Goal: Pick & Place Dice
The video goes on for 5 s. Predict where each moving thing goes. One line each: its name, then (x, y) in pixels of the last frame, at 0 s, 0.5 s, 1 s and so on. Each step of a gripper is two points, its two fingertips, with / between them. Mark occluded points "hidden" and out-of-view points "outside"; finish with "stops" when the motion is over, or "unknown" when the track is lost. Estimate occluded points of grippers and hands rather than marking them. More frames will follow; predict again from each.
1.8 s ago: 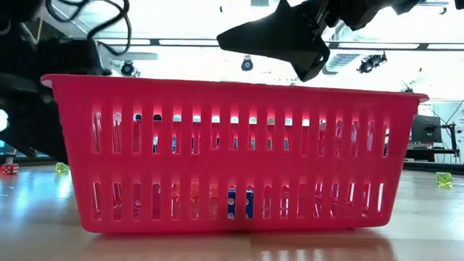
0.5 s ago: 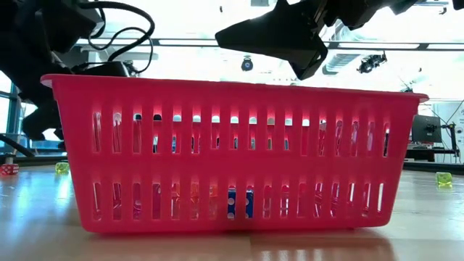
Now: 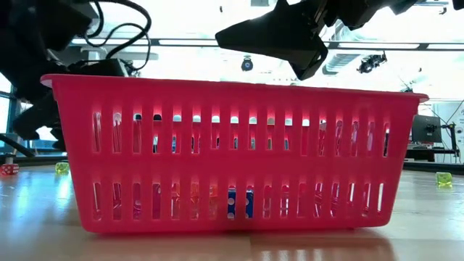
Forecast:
teal die: hidden hidden hidden hidden hidden hidden hidden hidden (205, 15) (208, 103) (212, 200)
left gripper: (112, 168)/(133, 164) (116, 168)/(135, 164) (120, 169)/(135, 165) (118, 169)/(130, 166) (113, 169)/(122, 166) (103, 139)/(113, 139) outside outside (203, 7)/(209, 26) (208, 22)/(215, 45) (219, 28)/(226, 58)

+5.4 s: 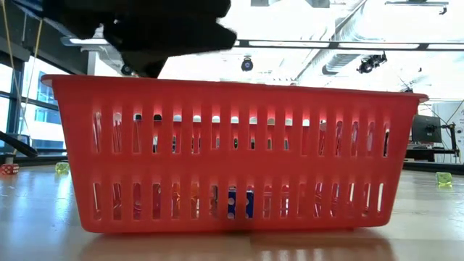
teal die: hidden hidden hidden hidden hidden hidden hidden hidden (291, 37) (267, 38) (261, 92)
left gripper: (229, 4)/(235, 38) outside (216, 0)/(223, 3) (217, 0)/(223, 5) (213, 0)/(219, 3) (209, 0)/(215, 0) (208, 0)/(214, 0) (207, 0)/(212, 0) outside outside outside
right gripper: outside (436, 94)/(446, 49) (404, 127)/(398, 110) (387, 160)/(372, 150) (379, 173)/(360, 163) (365, 185)/(344, 174) (353, 184)/(339, 175) (343, 182)/(335, 175) (301, 76)/(297, 82) (262, 28)/(257, 44) (314, 44)/(298, 42)

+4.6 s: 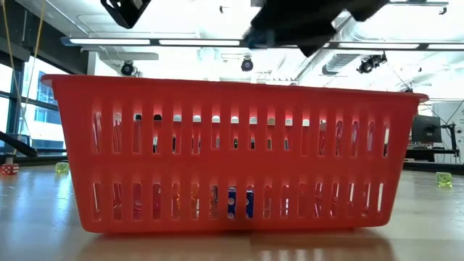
teal die: (259, 38) (261, 112) (263, 186) (264, 201) stops
yellow-green die: (444, 178) (444, 178) (444, 178) (444, 178) (444, 178) (444, 178) (444, 178) (444, 178) (405, 105) (355, 4) (328, 43)
right gripper: (253, 24)/(247, 42) (336, 52)/(316, 42) (420, 80)/(385, 42) (447, 119)/(418, 95) (458, 156)/(437, 152) (462, 175)/(439, 171) (458, 180)/(438, 176) (453, 184)/(438, 181) (411, 114)/(398, 107) (362, 11)/(348, 8) (335, 43)/(316, 58)

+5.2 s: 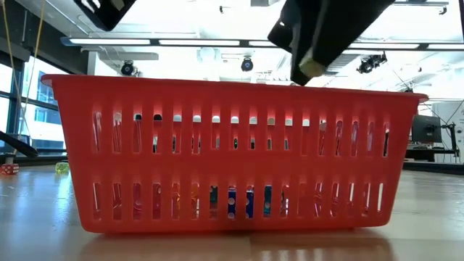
teal die: (264, 201) (264, 201) hidden hidden hidden (244, 200) stops
yellow-green die: (313, 64) (294, 41) (279, 200) (303, 200) (326, 201) (349, 201) stops
dark blue die: (240, 203) (240, 203) (231, 202) (209, 202) (188, 203) (166, 203) stops
left gripper: outside outside (231, 0)/(236, 4) (154, 39)/(158, 40) (77, 77)/(79, 76) (0, 116)/(0, 112) (0, 127)/(0, 125) (0, 141)/(1, 139) (0, 149)/(14, 147) (0, 169)/(9, 162) (7, 176)/(13, 170)
right gripper: (320, 64)/(299, 83) (304, 36)/(270, 72) (279, 51)/(239, 61) (271, 34)/(244, 42) (262, 17)/(248, 22) (254, 0)/(253, 3) outside outside outside outside outside

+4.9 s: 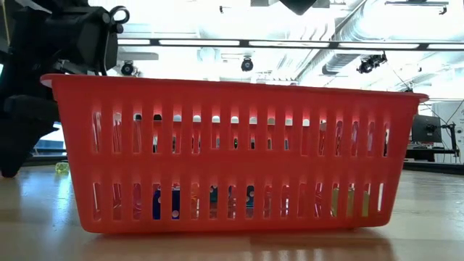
red die: (9, 169) (9, 169) (9, 169) hidden hidden hidden hidden (194, 51) (232, 109) (270, 167) (293, 202)
left gripper: (7, 176)/(13, 170) (8, 176)/(12, 170) (7, 177)/(12, 170) (25, 176)/(30, 171) (42, 176)/(49, 171) (59, 175)/(67, 171) (136, 78)/(139, 87) (157, 30)/(158, 44) (97, 55)/(97, 65) (36, 79)/(37, 86) (0, 94)/(0, 98)
right gripper: outside outside outside outside outside outside outside (327, 14)/(290, 19) (329, 12)/(292, 15) (331, 10)/(294, 11) (331, 9)/(296, 8)

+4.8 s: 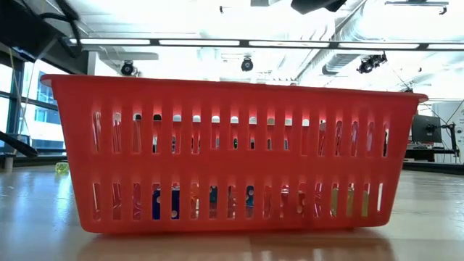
left gripper: (0, 94)/(0, 98) outside outside outside outside outside outside outside outside outside (178, 1)/(189, 14)
right gripper: (332, 9)/(296, 9) (331, 9)/(296, 7) (330, 9)/(296, 6) (330, 9)/(296, 6) (330, 8)/(298, 5) (330, 7)/(302, 1) (330, 7)/(302, 0) (330, 7)/(302, 0) outside outside outside

